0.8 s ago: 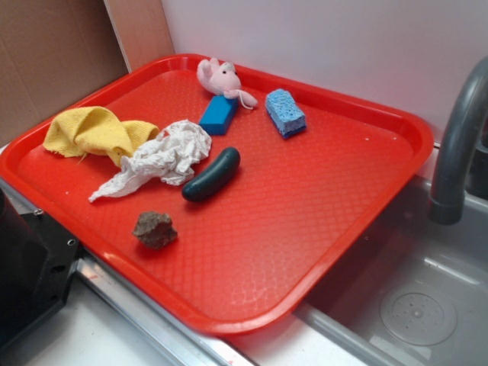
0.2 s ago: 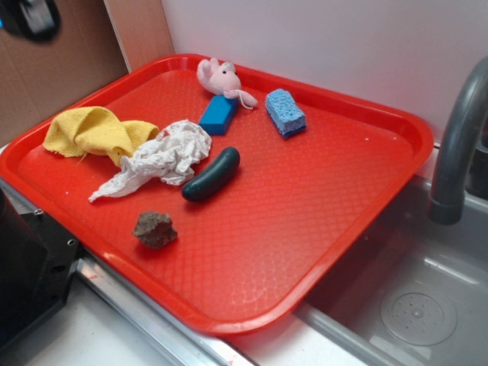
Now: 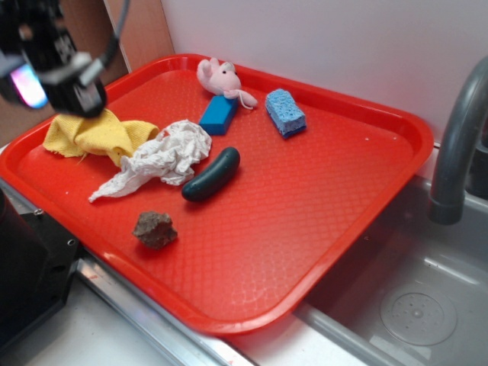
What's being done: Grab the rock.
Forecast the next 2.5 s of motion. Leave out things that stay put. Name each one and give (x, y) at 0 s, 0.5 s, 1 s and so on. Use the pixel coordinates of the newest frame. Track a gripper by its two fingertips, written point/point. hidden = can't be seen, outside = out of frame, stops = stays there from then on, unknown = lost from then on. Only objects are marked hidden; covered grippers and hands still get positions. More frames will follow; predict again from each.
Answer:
black robot gripper: (15, 95)/(70, 106) (75, 190)/(128, 214) (113, 214)/(163, 246) (124, 205)/(162, 226) (79, 122)/(118, 134) outside

